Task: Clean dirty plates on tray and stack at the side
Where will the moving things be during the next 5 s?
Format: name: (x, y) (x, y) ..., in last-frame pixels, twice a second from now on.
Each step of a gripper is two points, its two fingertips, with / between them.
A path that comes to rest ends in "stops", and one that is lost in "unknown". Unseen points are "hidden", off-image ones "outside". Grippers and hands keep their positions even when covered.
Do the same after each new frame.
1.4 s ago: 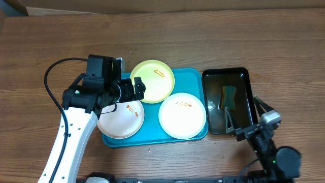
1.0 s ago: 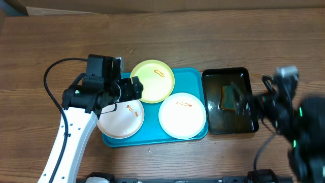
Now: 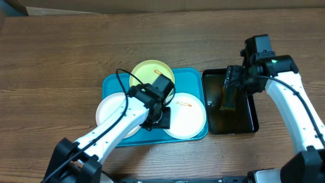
green and yellow sponge: (228, 98) (228, 98) (228, 98) (228, 98) (228, 98) (228, 98) (228, 100) (231, 106) (231, 107) stops
robot's left gripper: (154, 125)/(167, 125) (158, 131)/(170, 130) (160, 130)/(171, 130) (161, 132)/(167, 131) (157, 124)/(158, 124) (153, 115)/(155, 115) (149, 115)/(161, 117) (149, 115)/(162, 117) stops
robot's right gripper: (226, 81)/(245, 85) (225, 87)/(243, 90) (224, 93)/(242, 96) (224, 93)/(241, 96) (225, 93)/(240, 96) (226, 98)/(242, 101) (224, 105)/(236, 108) (223, 110)/(241, 115) (226, 110)/(235, 112) (224, 100)/(235, 103) (221, 98)/(237, 102)

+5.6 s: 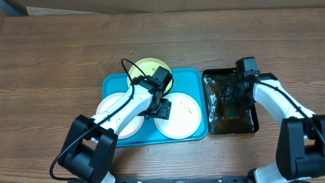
green and yellow sponge: (231, 107) (232, 109) (232, 106) (233, 106) (233, 106) (233, 106) (233, 104) (232, 105) (220, 105) (194, 103) (195, 108)
robot's left gripper: (148, 113)/(165, 116) (148, 114)/(166, 116) (148, 114)/(167, 116) (150, 114)/(166, 114) (154, 118)/(159, 118) (154, 118)/(160, 118) (157, 118)/(157, 118) stops
robot's right gripper: (224, 98)/(238, 101) (228, 98)/(233, 99) (225, 99)/(245, 105) (225, 107)/(239, 111) (228, 108)/(235, 110) (230, 108)/(234, 109) (233, 102)/(233, 102) (233, 106)/(233, 106) (227, 97)/(228, 97) (196, 102)/(197, 102) (193, 108)/(200, 106)

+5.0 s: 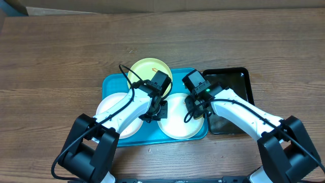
green and yellow sponge: (195, 108) (195, 109) (194, 109) (192, 110) (191, 108) (190, 106) (184, 104) (198, 99) (226, 95) (231, 98) (231, 97)
robot's left gripper: (157, 117)/(157, 117) (157, 118)/(158, 118) (157, 118)/(157, 118) (157, 117)/(157, 117) (157, 117)/(157, 117) (157, 117)/(157, 117) (157, 117)/(157, 117) (156, 118)/(158, 118) (154, 119)/(161, 119) (152, 122)/(162, 122) (155, 123)/(158, 123)
robot's right gripper: (193, 108)/(200, 106) (194, 109)/(198, 108) (193, 110)/(194, 110) (192, 114)/(192, 114) (188, 107)/(188, 107) (192, 107)/(192, 107) (182, 111)/(182, 111) (199, 94)/(199, 94) (229, 95)/(229, 95) (225, 95)/(238, 97) (234, 77)/(256, 86)

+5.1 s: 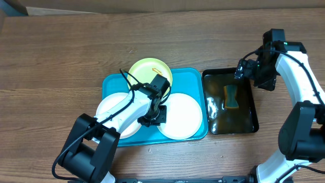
white plate: (179, 116) (178, 117) (182, 100) (195, 88) (213, 85) (225, 82) (233, 80) (235, 82) (203, 77) (136, 56) (89, 70)
robot's left gripper: (156, 124)/(157, 124) (156, 117)/(156, 117) (157, 99)/(157, 99) (176, 84)/(177, 84) (193, 79)/(193, 79) (207, 72)/(207, 72) (230, 72)/(230, 72) (226, 68)/(226, 68) (190, 68)/(190, 68) (90, 60)/(90, 60) (59, 86)/(59, 86)
robot's right gripper: (235, 77)/(257, 87) (236, 77)/(259, 87) (236, 78)/(259, 87) (236, 77)/(259, 87) (241, 64)/(262, 76) (279, 67)/(294, 86) stops

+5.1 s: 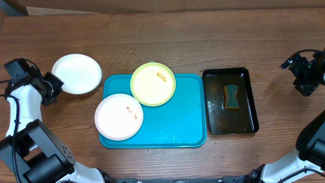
yellow plate: (153, 84) (153, 84) (154, 84) (154, 84) (155, 83) (163, 91) (171, 99) (175, 102) (174, 102) (172, 101) (171, 100)
robot's left gripper: (60, 88)/(60, 88) (74, 83)/(82, 73) (121, 83)/(135, 79) (128, 88)/(133, 87) (134, 87)/(134, 87) (150, 96)/(150, 96) (149, 98)/(156, 98) (151, 98)/(157, 98) (152, 99)/(155, 99) (150, 98)/(150, 98) (147, 98)/(150, 98)
robot's right gripper: (280, 67)/(295, 86) (280, 67)/(295, 86) (280, 67)/(295, 86) (280, 67)/(295, 86) (280, 67)/(295, 86) (280, 67)/(295, 86) (280, 67)/(295, 86) (272, 69)/(283, 88) (243, 80)/(254, 91) (227, 95)/(242, 99) (227, 104)/(234, 106)

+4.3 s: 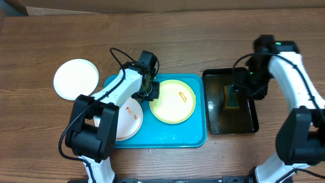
green and yellow sponge: (231, 97) (232, 99) (232, 101) (232, 102) (231, 101) (232, 101) (232, 101) (231, 103) (227, 103) (215, 94) (201, 85)
robot's right gripper: (232, 93)/(247, 98) (223, 101)/(239, 105) (226, 106)/(238, 109) (227, 98)/(239, 101) (224, 93)/(239, 97) (225, 93)/(237, 97) (225, 98)/(237, 101) (231, 99)/(231, 99) (225, 99)/(225, 99) (219, 93)/(219, 93) (188, 81)/(188, 81)

